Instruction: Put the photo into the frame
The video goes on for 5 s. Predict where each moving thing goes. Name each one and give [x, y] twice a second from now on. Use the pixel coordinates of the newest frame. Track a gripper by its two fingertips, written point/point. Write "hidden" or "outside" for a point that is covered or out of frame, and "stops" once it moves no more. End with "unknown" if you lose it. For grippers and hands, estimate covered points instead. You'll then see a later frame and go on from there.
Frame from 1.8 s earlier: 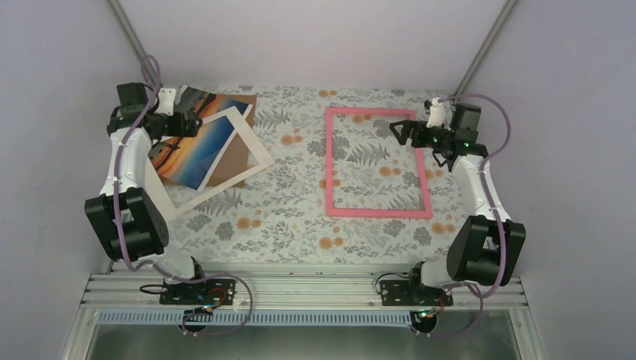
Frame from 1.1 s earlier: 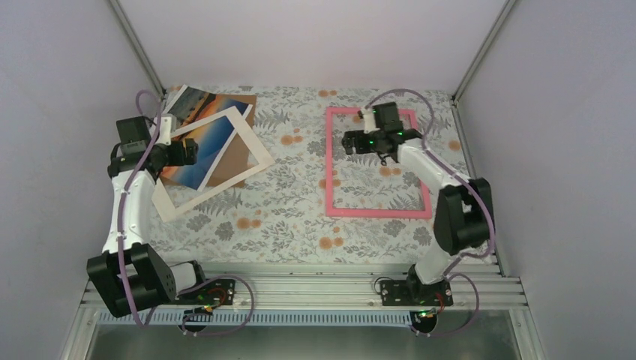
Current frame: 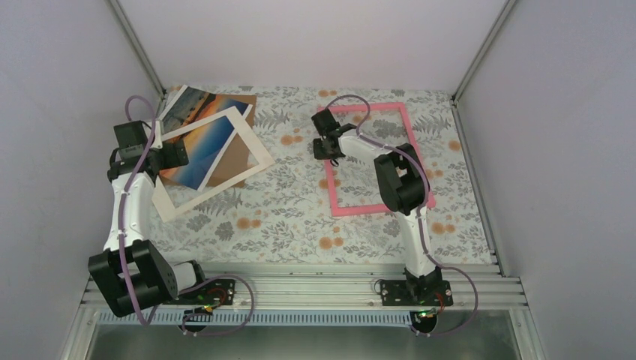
pink picture frame: [374, 158] [362, 95] [358, 60] [351, 61] [349, 63] [366, 77] [375, 124] [366, 155] [365, 161] stops
robot's left gripper: [150, 155]/[184, 149] [199, 101]/[230, 109] [296, 65]/[305, 88] [345, 85]/[344, 101] [349, 97]/[348, 100] [352, 108]/[353, 112] [352, 173]/[352, 178] [344, 197]/[344, 202] [349, 199]/[349, 203] [324, 150]/[332, 169] [209, 138]/[231, 144]
robot's right gripper: [324, 152]/[326, 152] [324, 85]/[328, 86] [346, 40]/[348, 38] [346, 46]/[346, 45] [357, 54]/[360, 45] [415, 86]/[444, 77] [427, 98]/[462, 92] [419, 106]/[447, 110] [412, 110]/[438, 115] [395, 115]/[417, 117] [323, 128]/[338, 124]

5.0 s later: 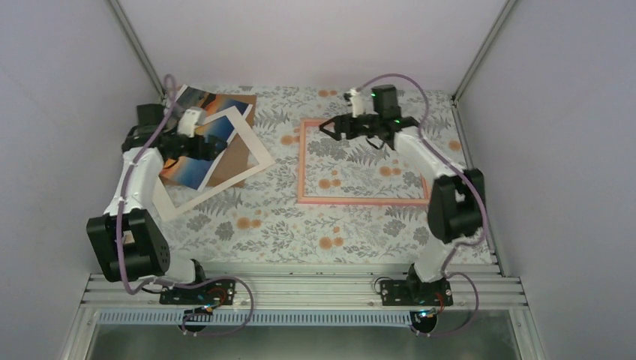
white mat border: [200, 160] [200, 160] [200, 160] [200, 160] [204, 153] [204, 147] [201, 142] [195, 138] stops
robot's left gripper: [205, 139]/[228, 145] [160, 177]/[184, 170] [160, 195]/[182, 186] [147, 210]/[170, 199] [161, 190]/[170, 186] [167, 178]/[170, 177] [167, 168]/[167, 168] [164, 161]/[164, 160] stops
robot's right gripper: [320, 128]/[334, 124] [269, 162]/[279, 155] [260, 173]/[270, 167] [258, 169]/[267, 164] [256, 167]/[265, 162] [256, 167]/[265, 162] [261, 175]/[270, 160] [256, 227]/[254, 197] [242, 228]/[241, 200] [227, 229]/[227, 204] [224, 217]/[224, 213]

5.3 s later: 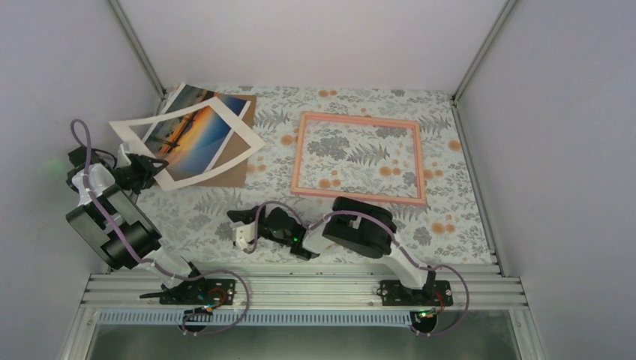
pink picture frame: [359, 157] [360, 158] [362, 159] [362, 159] [362, 159] [362, 159] [362, 159] [362, 159] [361, 159] [350, 160] [335, 162]
white mat border: [189, 140] [189, 147] [191, 151] stops
clear plastic sheet: [195, 163] [193, 159] [193, 155] [194, 153] [193, 141] [190, 107] [194, 75] [221, 60] [235, 56] [259, 54] [283, 52]
robot's left gripper: [163, 170]/[167, 163] [134, 180]/[153, 161] [152, 183]/[165, 161] [164, 175]/[173, 158] [155, 142]/[155, 142] [142, 88]/[143, 88] [170, 49]/[171, 49] [200, 48]/[201, 49] [209, 49]/[210, 49] [232, 50]/[232, 50] [255, 49]/[255, 49]
robot's right gripper: [229, 214]/[229, 213] [232, 198]/[232, 198] [221, 185]/[221, 184] [220, 189]/[220, 189] [219, 206]/[225, 184] [246, 183]/[253, 151] [361, 141]/[382, 134] [410, 159]/[431, 161] [413, 162]/[422, 163] [398, 163]/[407, 164] [382, 167]/[399, 168]

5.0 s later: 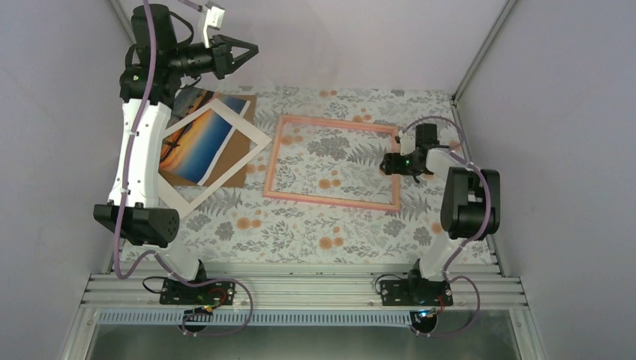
clear plastic sheet: [284, 52] [303, 48] [303, 58] [305, 86] [312, 115] [318, 144] [322, 151] [325, 156] [326, 157] stops
robot's left gripper: [256, 48]/[256, 49] [257, 35]/[257, 35] [247, 39]/[247, 40] [245, 71]/[245, 71] [259, 126]/[260, 126] [265, 133]/[265, 133] [269, 139]/[275, 139] [267, 145]/[275, 144] [267, 147]/[273, 146] [270, 147]/[271, 147] [272, 150]/[272, 150]
robot's right gripper: [381, 166]/[399, 167] [369, 120]/[379, 116] [361, 107]/[361, 104] [368, 119]/[368, 119] [365, 137]/[365, 137] [362, 143]/[362, 143] [361, 149]/[361, 149] [362, 152]/[363, 153] [367, 154]/[368, 154] [369, 154]/[369, 155] [373, 154]/[373, 154]

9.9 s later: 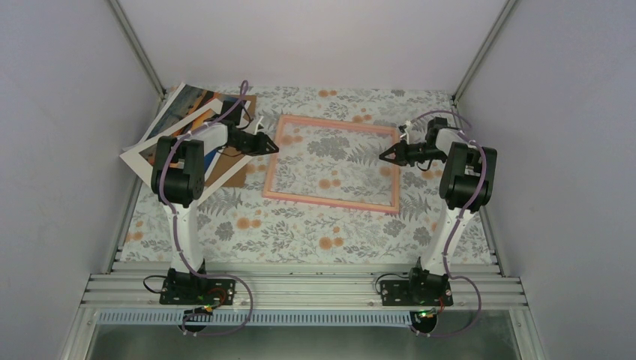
robot's right gripper: [380, 157]/[381, 157] [381, 158]/[381, 158] [381, 158]/[381, 158] [382, 158]/[382, 158] [382, 157]/[383, 157] [380, 164]/[381, 164] [382, 161]/[382, 161] [382, 161]/[383, 162] [382, 157]/[389, 161] [389, 153]/[400, 156] [383, 150]/[392, 152]

